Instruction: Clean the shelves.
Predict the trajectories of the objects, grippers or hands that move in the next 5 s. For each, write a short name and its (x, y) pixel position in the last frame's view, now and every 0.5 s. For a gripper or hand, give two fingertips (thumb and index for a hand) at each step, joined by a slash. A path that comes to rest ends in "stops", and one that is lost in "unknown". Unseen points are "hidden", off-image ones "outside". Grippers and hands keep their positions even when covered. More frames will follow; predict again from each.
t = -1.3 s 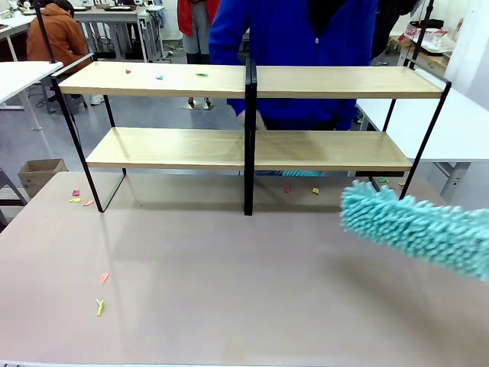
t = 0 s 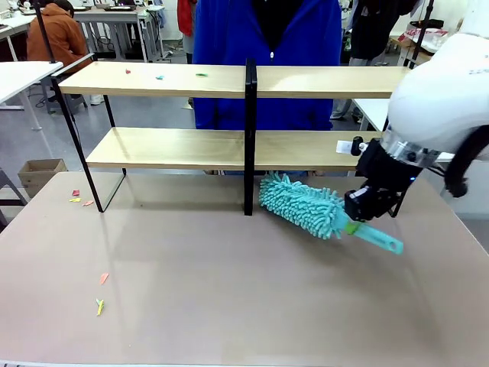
turquoise microfiber duster: (324, 212) (323, 208) (332, 207) (344, 207) (356, 207) (368, 205) (380, 204) (367, 205) (371, 219) (423, 221) (447, 149)
turquoise microfiber duster: hidden (251, 151) (252, 100) (230, 62) (221, 45) (221, 40) (222, 35) hidden hidden hidden hidden
human hand: outside (216, 116)/(212, 121) (211, 60)/(204, 66) (210, 29)/(201, 42) (204, 22)/(195, 36) (194, 31)/(186, 43) (184, 41)/(176, 50) outside outside outside outside
robot's right gripper: (351, 231)/(347, 232) (338, 226)/(334, 226) (359, 230)/(354, 229) (366, 231)/(361, 230) (368, 230)/(363, 229) (375, 223)/(370, 221) (385, 220)/(379, 218) (375, 225)/(370, 223) (392, 242)/(386, 241) outside outside

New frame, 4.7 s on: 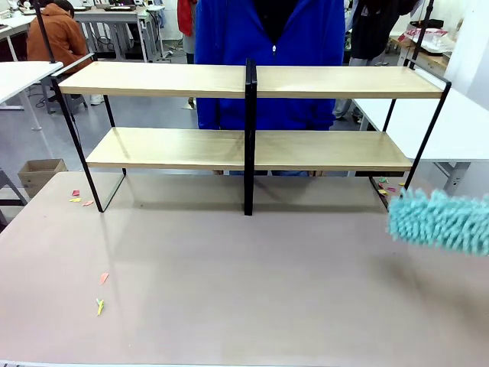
turquoise microfiber duster: (443, 222) (458, 86) (471, 31) (475, 15) (473, 21) (422, 180) (379, 239) (356, 257) (353, 261) stops
robot's left gripper: outside outside outside outside outside (120, 137)/(124, 153) (126, 182)/(121, 213) stops
robot's right gripper: outside outside outside outside outside outside (455, 269)/(457, 269) (415, 258)/(417, 258) (445, 207)/(441, 203) (465, 224)/(486, 195) (473, 201)/outside

